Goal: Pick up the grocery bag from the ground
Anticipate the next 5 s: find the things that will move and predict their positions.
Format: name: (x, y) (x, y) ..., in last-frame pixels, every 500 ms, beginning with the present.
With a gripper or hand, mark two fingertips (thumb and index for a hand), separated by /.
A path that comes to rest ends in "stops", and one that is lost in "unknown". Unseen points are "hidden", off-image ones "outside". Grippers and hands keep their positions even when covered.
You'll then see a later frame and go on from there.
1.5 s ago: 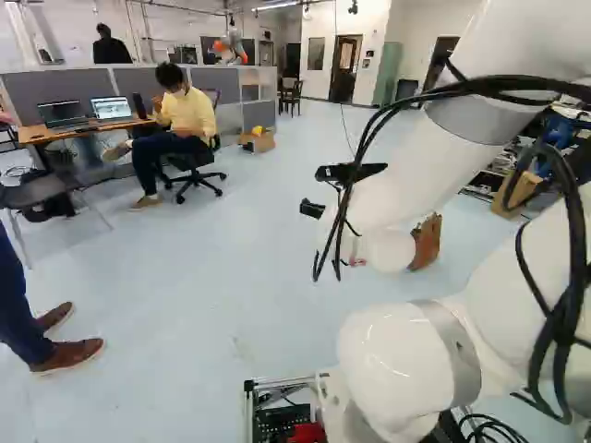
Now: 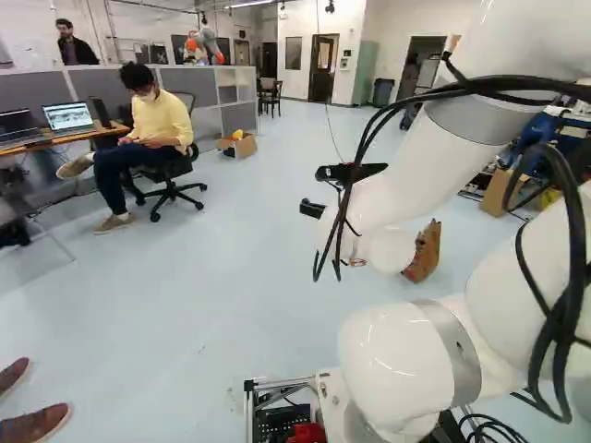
brown paper grocery bag: (420, 253) (400, 256) (380, 259) (363, 263) (348, 268) (330, 275) (313, 282) (310, 290) (307, 298) stops
black two-finger robot gripper: (319, 173)/(379, 167) (319, 173)/(379, 167) (319, 173)/(379, 167) (319, 173)/(379, 167) (319, 173)/(379, 167) (319, 173)/(379, 167) (319, 173)/(379, 167) (316, 167)/(372, 162) (313, 161)/(366, 158) (308, 166)/(354, 164) (303, 187)/(346, 185)
human hand on the right: (144, 139)/(138, 141) (87, 156)/(81, 159) (29, 172)/(24, 177) outside outside outside outside outside outside outside outside

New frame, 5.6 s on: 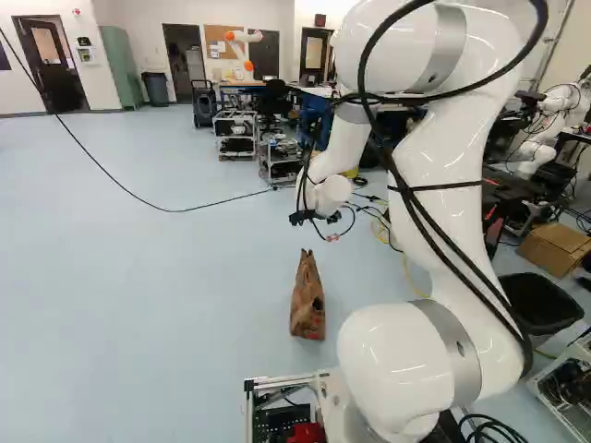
black two-finger robot gripper: (297, 215)/(338, 213) (295, 234)/(333, 232) (294, 244)/(331, 242) (293, 253)/(328, 253) (292, 260)/(325, 261) (291, 264)/(322, 265) (290, 267)/(321, 268) (290, 271)/(320, 272) (289, 276)/(319, 278) (289, 281)/(319, 282) (297, 286)/(309, 287)

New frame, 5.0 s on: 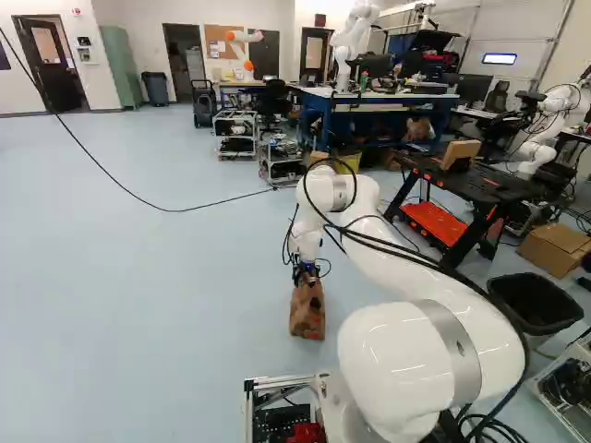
brown paper grocery bag: (307, 300) (305, 300) (303, 296) (302, 293) (302, 291) (302, 289) (303, 288) (307, 287) (308, 288) (312, 289) (314, 292)
black two-finger robot gripper: (297, 286)/(309, 287) (302, 283)/(307, 284) (303, 278)/(307, 279) (303, 273)/(308, 274) (304, 270)/(309, 271) (306, 268)/(310, 269) (307, 265)/(312, 266) (309, 263)/(314, 264) (312, 262)/(316, 263) (314, 262)/(319, 263) (317, 264)/(322, 265)

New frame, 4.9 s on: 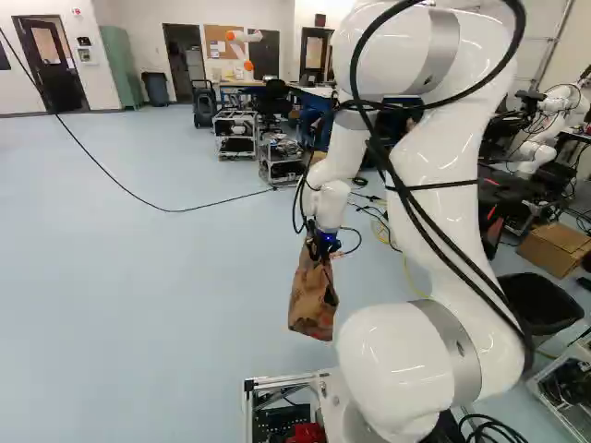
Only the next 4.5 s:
brown paper grocery bag: (313, 292) (315, 292) (317, 288) (317, 277) (319, 260) (321, 239) (323, 218) (324, 208) (323, 203) (322, 203)
black two-finger robot gripper: (317, 264)/(321, 265) (320, 266)/(324, 267) (321, 264)/(326, 265) (323, 253)/(328, 254) (327, 233)/(332, 234) (331, 205)/(336, 205) (335, 176)/(341, 176) (339, 165)/(345, 165) stops

